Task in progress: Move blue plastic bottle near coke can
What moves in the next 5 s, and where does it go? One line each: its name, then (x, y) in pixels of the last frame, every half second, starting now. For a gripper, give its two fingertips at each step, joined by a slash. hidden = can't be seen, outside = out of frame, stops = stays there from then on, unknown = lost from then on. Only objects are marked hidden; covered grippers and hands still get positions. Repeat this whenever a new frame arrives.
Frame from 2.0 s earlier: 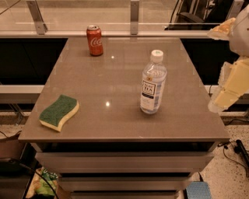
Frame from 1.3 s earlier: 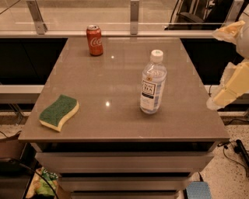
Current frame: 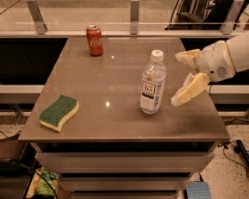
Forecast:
clear plastic bottle: (153, 83) (153, 83) (153, 83) (153, 83) (153, 83) (153, 83) (152, 83) (151, 79) (148, 67) (146, 50) (143, 32)
robot gripper: (177, 56)/(174, 102) (167, 62)/(166, 107) (160, 63)/(160, 112) (158, 66)/(154, 108) (155, 69)/(150, 101) (153, 72)/(147, 95) (153, 72)/(146, 94) (151, 68)/(144, 90) (149, 58)/(141, 79) (147, 42)/(138, 62) (143, 26)/(135, 44)

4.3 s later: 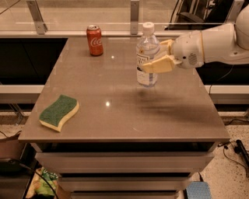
clear plastic bottle: (147, 56) (144, 38) (139, 24) (134, 22) (129, 22) (125, 25) (123, 28) (118, 34) (111, 37) (110, 34) (109, 33)
robot gripper: (149, 47)/(140, 68) (145, 31)/(136, 50) (139, 19)/(131, 35) (135, 16)/(126, 31) (130, 16)/(121, 30) (125, 19)/(117, 31) (123, 22)/(115, 35) (119, 28)/(111, 40) (112, 30)/(104, 42) (111, 29)/(103, 40) (110, 28)/(101, 39)

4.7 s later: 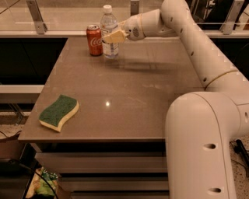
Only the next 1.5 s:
clear plastic bottle: (109, 33) (108, 34) (107, 35) (103, 37)
robot gripper: (110, 28)/(102, 39) (109, 28)/(101, 40) (108, 29)/(100, 41) (108, 25)/(99, 47)

